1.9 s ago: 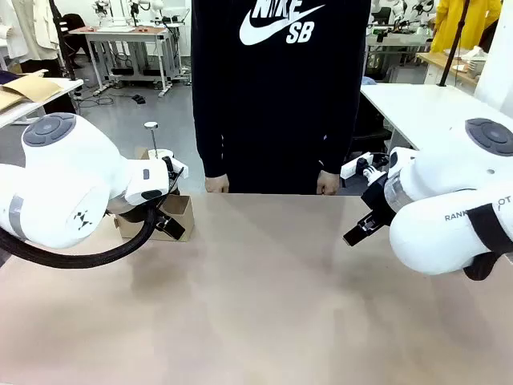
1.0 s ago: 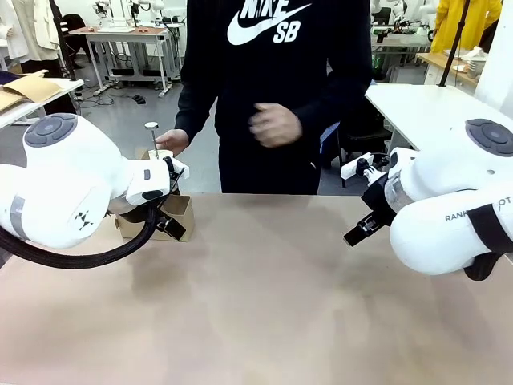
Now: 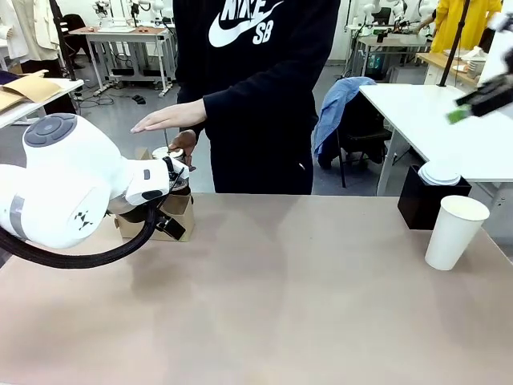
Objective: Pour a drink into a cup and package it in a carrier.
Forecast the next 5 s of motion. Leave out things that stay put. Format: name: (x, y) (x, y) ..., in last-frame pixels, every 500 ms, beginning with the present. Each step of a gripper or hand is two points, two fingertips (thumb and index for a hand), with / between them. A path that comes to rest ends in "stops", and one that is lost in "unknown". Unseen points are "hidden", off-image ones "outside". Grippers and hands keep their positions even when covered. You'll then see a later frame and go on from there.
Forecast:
glass French press: (174, 176) (174, 176) (174, 176) (174, 176) (174, 176) (174, 176) (174, 176) (174, 176) (176, 175) (180, 173) (184, 150)
tall white paper cup: (454, 233) (454, 233) (454, 233) (454, 233) (454, 233) (454, 233) (454, 233) (454, 233) (454, 232) (453, 232) (422, 216)
hand on the left: (170, 148)/(183, 158) (170, 148)/(183, 158) (171, 148)/(183, 158) (172, 148)/(184, 158) (172, 148)/(184, 159) (172, 148)/(184, 159) (172, 148)/(184, 159) (172, 148)/(184, 159) (174, 147)/(186, 158) (178, 146)/(190, 157) (178, 121)/(185, 135)
hand on the right: (151, 121)/(131, 132) (149, 120)/(128, 130) (155, 117)/(130, 134) (160, 116)/(132, 138) (160, 120)/(133, 144) (159, 121)/(136, 146) (158, 122)/(139, 148) (157, 123)/(143, 148) (162, 126)/(147, 147) (169, 129)/(153, 145) (173, 104)/(160, 116)
robot's right gripper: (464, 108)/(457, 121) outside (490, 199)/(504, 214) (498, 195)/outside (496, 218)/(507, 239) (481, 226)/(490, 247) (469, 222)/(474, 242) (455, 220)/(458, 239) (441, 220)/(444, 238) (441, 221)/(443, 237) (444, 206)/(441, 219)

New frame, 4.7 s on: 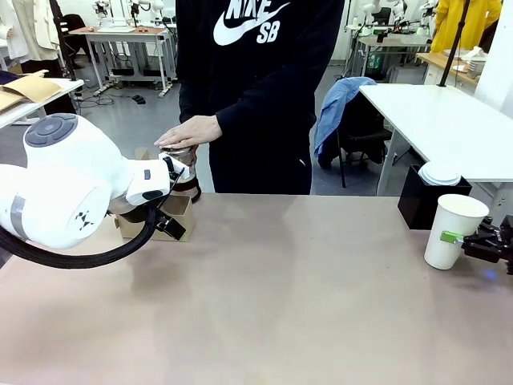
glass French press: (181, 172) (186, 135) (191, 97) (198, 102) (225, 104) (273, 115) (296, 126) stops
tall white paper cup: (453, 232) (401, 206) (349, 179) (335, 164) (328, 174) stops
hand on the left: (180, 145)/(191, 156) (178, 105)/(182, 120) (176, 66)/(173, 84) (183, 69)/(178, 86) (211, 73)/(209, 88) (259, 84)/(258, 99) (290, 95)/(288, 107) (302, 94)/(300, 108) (309, 92)/(306, 108) (314, 91)/(309, 109) (318, 91)/(312, 109)
hand on the right: (172, 131)/(155, 144) (174, 86)/(163, 98) (176, 42)/(171, 52) (184, 51)/(179, 58) (210, 56)/(215, 62) (260, 69)/(275, 75) (297, 82)/(316, 97) (308, 88)/(329, 110) (312, 89)/(333, 116) (315, 92)/(335, 119) (318, 94)/(337, 121)
robot's right gripper: (441, 221)/(443, 236) (436, 186)/(428, 199) (347, 161)/(334, 174) (331, 149)/(318, 159) (321, 167)/(309, 177) stops

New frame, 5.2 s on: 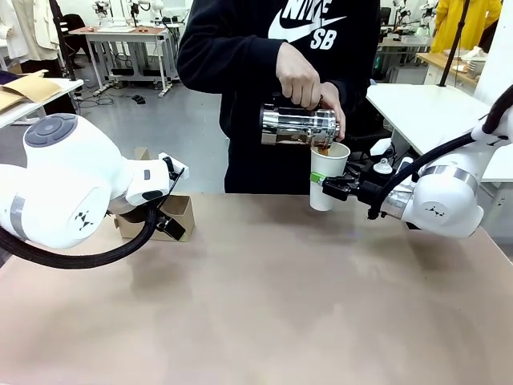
glass French press: (300, 124) (298, 132) (248, 149) (197, 167) (167, 177) stops
tall white paper cup: (327, 176) (327, 176) (327, 176) (327, 176) (327, 176) (327, 176) (330, 163) (335, 141) (340, 120) (335, 137) (330, 153)
white plastic cup lid: hidden hidden hidden hidden hidden hidden hidden hidden hidden (398, 68) (356, 108)
hand on the left: (320, 91)/(313, 108) (309, 91)/(295, 111) (253, 113)/(248, 129) (196, 134)/(201, 147) (171, 157)/(177, 166) (193, 181)/(190, 187) (224, 185)/(221, 191) (261, 175)/(262, 182) (297, 164)/(304, 174) (298, 164)/(311, 182) (305, 161)/(325, 192)
hand on the right: (319, 95)/(337, 121) (308, 87)/(329, 103) (253, 106)/(259, 120) (197, 125)/(189, 137) (197, 140)/(186, 150) (280, 149)/(281, 159) outside outside outside (384, 61)/(401, 63) (342, 98)/(349, 109)
robot's right gripper: (323, 165)/(311, 175) (323, 166)/(311, 176) (323, 166)/(311, 176) (323, 166)/(311, 176) (323, 166)/(311, 176) (323, 166)/(311, 176) (323, 166)/(311, 176) (324, 156)/(312, 166) (335, 107)/(323, 115) (330, 128)/(319, 136) (320, 157)/(309, 165)

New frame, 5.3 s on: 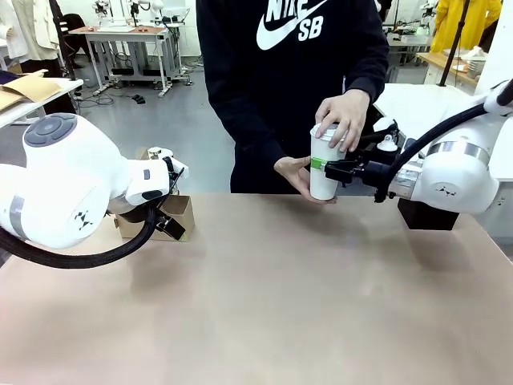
glass French press: (166, 177) (166, 177) (166, 177) (166, 177) (166, 177) (174, 175) (246, 152) (342, 118) (407, 94) (428, 82) (435, 82)
tall white paper cup: (327, 163) (327, 161) (329, 161) (329, 161) (329, 161) (328, 153) (334, 106) (353, 67) (360, 60) stops
white plastic cup lid: (330, 132) (331, 130) (332, 131) (332, 130) (332, 130) (331, 121) (339, 65) (361, 14) (369, 5) stops
hand on the left: (309, 160)/(333, 198) (311, 157)/(336, 196) (313, 157)/(340, 195) (255, 154)/(268, 178) (197, 152)/(197, 162) (169, 146)/(162, 150) (237, 127)/(233, 139) (323, 99)/(323, 113) (391, 80)/(392, 95) (416, 75)/(417, 89) (423, 77)/(422, 90)
hand on the right: (317, 120)/(317, 136) (305, 121)/(316, 139) (309, 127)/(314, 142) (308, 146)/(313, 159) (308, 165)/(312, 176) (307, 172)/(310, 182) (304, 148)/(305, 161) outside outside outside outside
robot's left gripper: (183, 239)/(157, 220) (183, 239)/(157, 220) (183, 239)/(157, 220) (183, 239)/(157, 220) (183, 239)/(157, 220) (183, 239)/(157, 220) (184, 239)/(157, 220) (184, 239)/(157, 220) (184, 239)/(157, 220) (184, 238)/(157, 220) (178, 215)/(147, 199)
robot's right gripper: (322, 154)/(311, 162) (323, 151)/(312, 160) (324, 151)/(313, 159) (324, 151)/(312, 159) (324, 151)/(312, 159) (323, 144)/(312, 153) (324, 95)/(311, 102) (348, 44)/(335, 49) (348, 50)/(336, 55) stops

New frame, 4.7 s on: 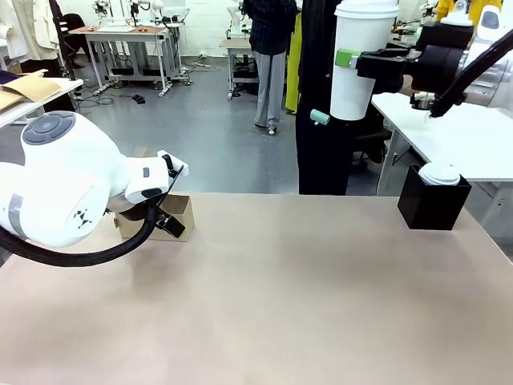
glass French press: (429, 79) (439, 84) (445, 90) (447, 95) stops
brown cardboard cup carrier: (154, 210) (154, 210) (154, 210) (154, 210) (154, 210) (154, 210) (154, 210) (154, 210) (154, 210) (153, 212) (178, 197)
white paper cup with lid: hidden (131, 199) (131, 199) (131, 199) (131, 199) (131, 199) (131, 199) (131, 199) (131, 199) (131, 198) (152, 182)
hand on the left: (417, 74)/(417, 87) (427, 80)/(426, 93) (425, 88)/(423, 101) (415, 99)/(412, 110) (374, 128)/(367, 136) (374, 139)/(362, 144) (374, 143)/(359, 147) (372, 143)/(358, 146) stops
robot's left gripper: (183, 237)/(157, 218) (173, 192)/(137, 179) (149, 144)/(107, 140) (151, 153)/(112, 152) (156, 163)/(129, 162) (155, 163)/(136, 162) (162, 164)/(140, 162) (161, 165)/(140, 163) (149, 166)/(146, 166) (147, 166)/(147, 166) (169, 148)/(168, 148)

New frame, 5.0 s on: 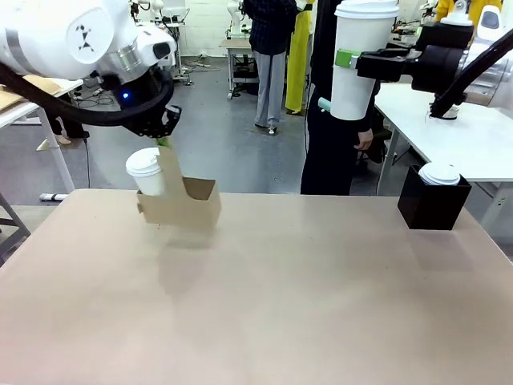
tall white paper cup: (359, 62) (359, 62) (359, 62) (359, 62) (359, 62) (352, 80) (345, 126) (338, 172) (324, 193) (303, 222) (295, 234)
white plastic cup lid: (367, 8) (367, 8) (367, 8) (367, 8) (367, 8) (360, 28) (350, 78) (341, 129) (327, 151) (307, 184) (300, 197)
brown cardboard cup carrier: (178, 197) (219, 238) (253, 271) (254, 275) stops
white paper cup with lid: (152, 182) (195, 221) (228, 253) (228, 257) stops
hand on the left: (370, 144)/(355, 148) (369, 144)/(354, 148) (368, 143)/(354, 147) (368, 143)/(354, 147) (366, 142)/(352, 145) (349, 140)/(336, 143) (309, 142)/(300, 146) (269, 144)/(264, 148) (244, 144)/(241, 149) (243, 150)/(240, 154) (244, 158)/(241, 163)
hand on the right: outside outside outside outside outside outside outside (323, 122)/(327, 128) (314, 134)/(317, 141) (317, 155)/(318, 161) (329, 165)/(329, 171)
robot's left gripper: (169, 148)/(168, 148) (238, 186)/(237, 186) (257, 221)/(256, 221) (258, 228)/(257, 228) (276, 226)/(240, 224) (280, 196)/(233, 192) (191, 177)/(166, 159) (157, 198)/(141, 177) (140, 210)/(126, 186) (121, 215)/(117, 189) (125, 217)/(120, 192)
robot's right gripper: (348, 50)/(336, 55) (348, 49)/(336, 55) (349, 49)/(336, 55) (349, 49)/(336, 55) (349, 49)/(336, 55) (336, 71)/(328, 78) (321, 146)/(326, 156) (320, 162)/(326, 173) (303, 180)/(312, 195) (281, 213)/(294, 232) (274, 219)/(286, 240)

